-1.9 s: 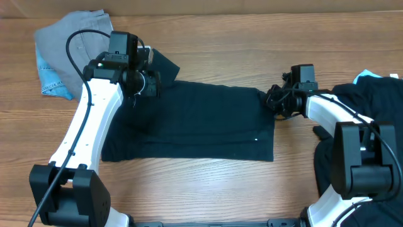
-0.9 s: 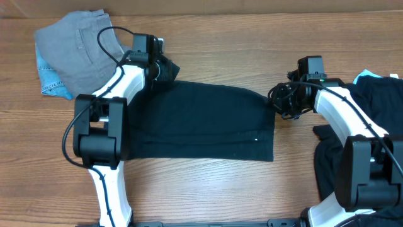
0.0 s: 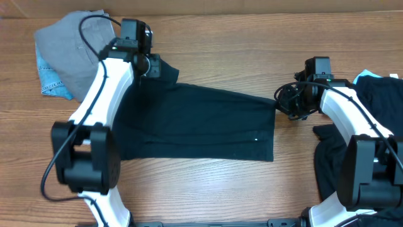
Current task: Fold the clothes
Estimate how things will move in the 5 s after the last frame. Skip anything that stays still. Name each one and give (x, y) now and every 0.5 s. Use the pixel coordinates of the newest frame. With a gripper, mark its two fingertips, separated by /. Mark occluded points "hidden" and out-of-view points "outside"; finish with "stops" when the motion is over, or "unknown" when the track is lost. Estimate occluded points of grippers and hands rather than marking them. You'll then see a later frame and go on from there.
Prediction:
black shirt with white logo: (184, 120) (184, 120) (184, 121) (184, 122) (185, 124) (188, 134) (187, 136) (186, 136) (188, 135) (199, 135) (192, 133)
robot's left gripper: (151, 69)/(151, 69) (150, 65)/(163, 65) (156, 68)/(163, 68) (158, 76)/(158, 76) (143, 87)/(144, 87) (134, 114)/(134, 114) (123, 134)/(126, 134) (116, 125)/(131, 125) (116, 102)/(133, 101) stops
robot's right gripper: (277, 107)/(277, 107) (278, 110)/(278, 110) (278, 110)/(278, 110) (280, 110)/(280, 110) (280, 115)/(280, 115) (281, 126)/(281, 126) (280, 136)/(283, 138) (271, 122)/(289, 131) (261, 136)/(265, 138) (286, 129)/(287, 129) (240, 127)/(240, 127)

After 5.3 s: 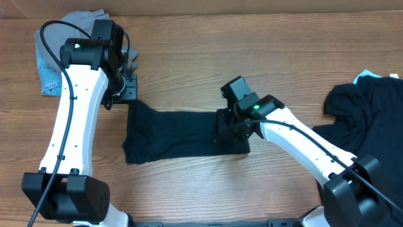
black shirt with white logo: (185, 133) (184, 134) (184, 134) (184, 134) (184, 134) (187, 134) (189, 135) (193, 137) (201, 138) stops
robot's left gripper: (117, 101)/(132, 101) (113, 102)/(132, 101) (103, 112)/(126, 108) (120, 136)/(148, 130) (131, 139)/(149, 136) (143, 148)/(143, 148) (137, 122)/(137, 122) (193, 126)/(193, 126) (206, 135)/(217, 137) (172, 125)/(190, 126) (170, 142)/(187, 141)
robot's right gripper: (222, 127)/(222, 127) (208, 128)/(223, 129) (224, 133)/(227, 134) (219, 139)/(222, 140) (218, 138)/(222, 139) (220, 140)/(222, 140) (229, 133)/(232, 134) (257, 128)/(260, 129) (266, 127)/(269, 129) (237, 133)/(241, 133) (215, 143)/(219, 142)

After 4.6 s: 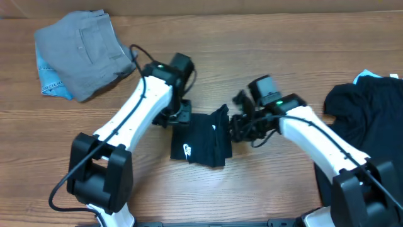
black shirt with white logo: (202, 138) (200, 139) (201, 139) (205, 140) (206, 141) (207, 141) (206, 141) (155, 68) (92, 41) (60, 48) (58, 51)
robot's left gripper: (166, 125)/(184, 125) (170, 145)/(187, 144) (173, 139)/(196, 138) (185, 145)/(194, 144) (169, 145)/(188, 139) (187, 150)/(200, 147) (191, 149)/(191, 148) (157, 77)/(158, 77) (55, 41)/(67, 38) (15, 85)/(36, 67) (54, 58)/(63, 54)
robot's right gripper: (226, 137)/(230, 137) (221, 145)/(225, 145) (233, 149)/(237, 149) (233, 149)/(237, 149) (232, 149)/(236, 150) (230, 149)/(234, 150) (233, 152)/(236, 153) (242, 137)/(245, 138) (244, 143)/(247, 144) stops

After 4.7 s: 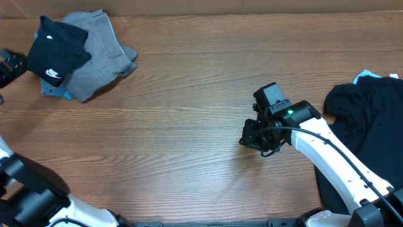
robot's left gripper: (3, 71)/(27, 54) (88, 59)/(105, 56) (100, 85)/(141, 95) (101, 80)/(142, 86) (103, 80)/(144, 85) (103, 80)/(144, 85) (103, 80)/(144, 85) (103, 80)/(144, 85) (103, 80)/(144, 85) (90, 76)/(135, 83) (107, 126)/(144, 133)
robot's right gripper: (245, 144)/(248, 145) (248, 131)/(251, 131) (269, 102)/(306, 98) (270, 105)/(307, 101) (287, 81)/(329, 74) (280, 133)/(315, 124) (267, 136)/(298, 129) stops

